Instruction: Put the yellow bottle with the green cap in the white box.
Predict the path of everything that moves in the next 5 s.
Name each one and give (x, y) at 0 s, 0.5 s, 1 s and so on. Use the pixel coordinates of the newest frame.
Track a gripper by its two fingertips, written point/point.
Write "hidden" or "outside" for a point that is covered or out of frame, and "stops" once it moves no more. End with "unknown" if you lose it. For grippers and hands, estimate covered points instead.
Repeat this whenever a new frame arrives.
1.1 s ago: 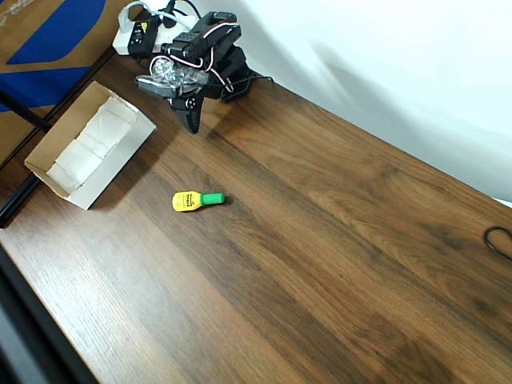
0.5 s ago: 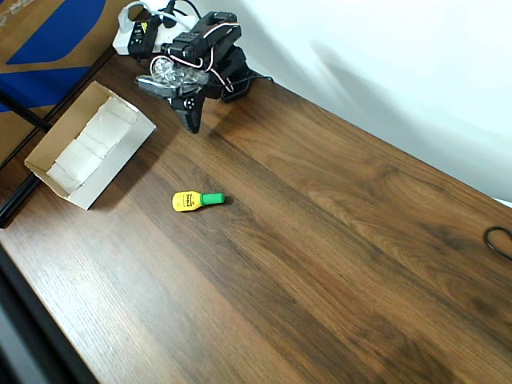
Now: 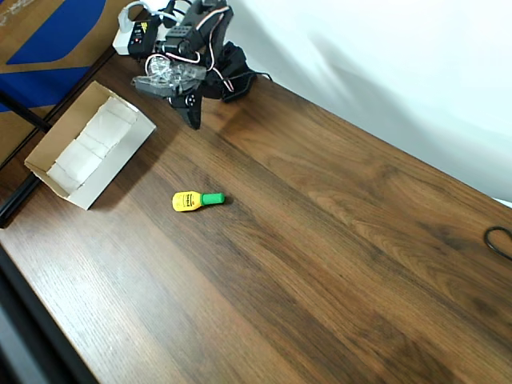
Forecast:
yellow bottle with green cap: (196, 201) (196, 201) (196, 201) (196, 201) (196, 201) (196, 201) (196, 201) (194, 193) (179, 180) (151, 163) (131, 141)
gripper: (169, 145)/(169, 145) (156, 147)/(156, 147) (178, 185)/(183, 181) (187, 201)/(197, 190) (165, 209)/(180, 195) (179, 222)/(193, 205) (197, 229)/(205, 211) (198, 228)/(200, 224) (183, 224)/(185, 219) (120, 191)/(126, 190) (60, 148)/(67, 149)

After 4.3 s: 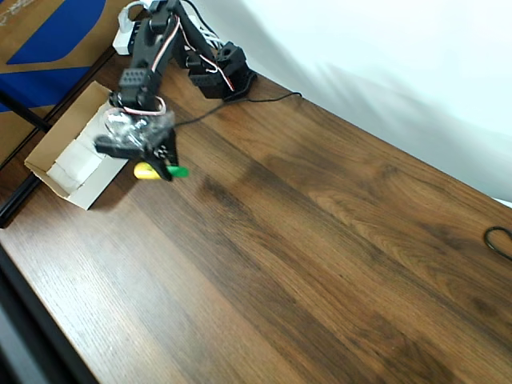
yellow bottle with green cap: (158, 171) (139, 150) (120, 128) (102, 113) (91, 124) (97, 135) (101, 138) stops
gripper: (147, 208)/(151, 205) (75, 163)/(82, 163) (58, 131)/(64, 133) (53, 126)/(60, 128) (41, 140)/(47, 141) (40, 136)/(56, 141) (53, 138)/(53, 138) (109, 138)/(109, 138) (132, 145)/(132, 145) (146, 145)/(146, 145) (159, 141)/(159, 141)

